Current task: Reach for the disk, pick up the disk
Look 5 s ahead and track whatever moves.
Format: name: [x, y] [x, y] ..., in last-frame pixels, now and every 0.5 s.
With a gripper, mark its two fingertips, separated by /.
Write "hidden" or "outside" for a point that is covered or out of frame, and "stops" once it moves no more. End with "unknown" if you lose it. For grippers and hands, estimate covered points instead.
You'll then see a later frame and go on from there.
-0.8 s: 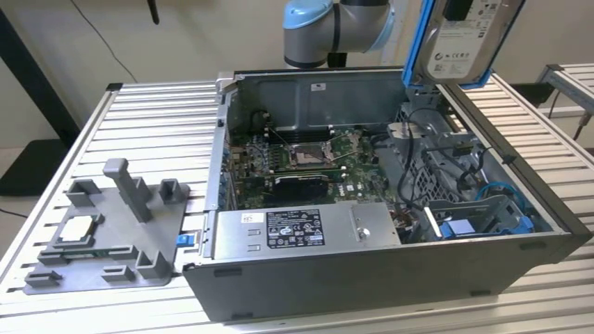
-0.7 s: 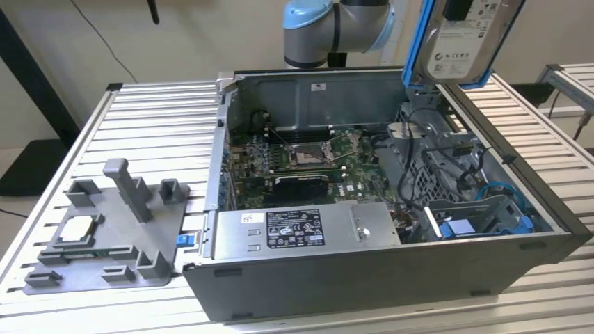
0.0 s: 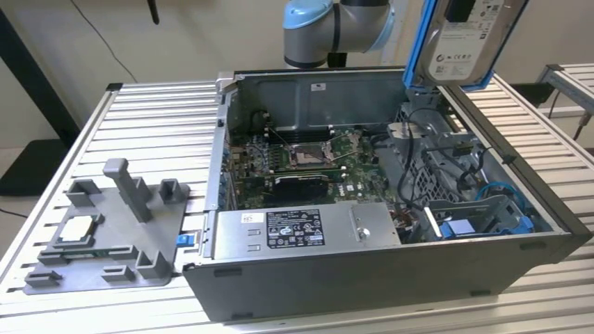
hard disk in blue caddy: [464, 22] [467, 24] [471, 28] [475, 32] [481, 37] [485, 42] [490, 48] [495, 53] [499, 60] [504, 67] [509, 74]
gripper: [449, 23]/[449, 23] [451, 24]/[451, 24] [453, 26]/[453, 26] [457, 30]/[457, 30] [461, 35]/[461, 35] [466, 41]/[466, 41] [471, 48]/[471, 48] [476, 55]/[476, 55] [480, 63]/[480, 63] [485, 70]/[485, 70] [488, 77]/[488, 77]

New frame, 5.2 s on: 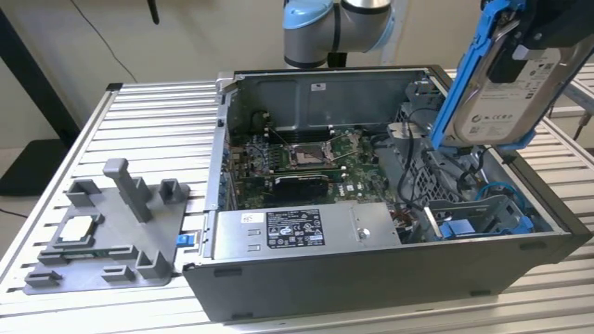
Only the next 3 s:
hard disk in blue caddy: [511, 77] [516, 85] [523, 98] [531, 112] [534, 121] [537, 130] [540, 139]
gripper: [490, 81]/[490, 81] [493, 90]/[493, 90] [499, 102]/[499, 102] [506, 118]/[506, 118] [511, 133]/[511, 133] [509, 143]/[509, 143] [513, 148]/[513, 148]

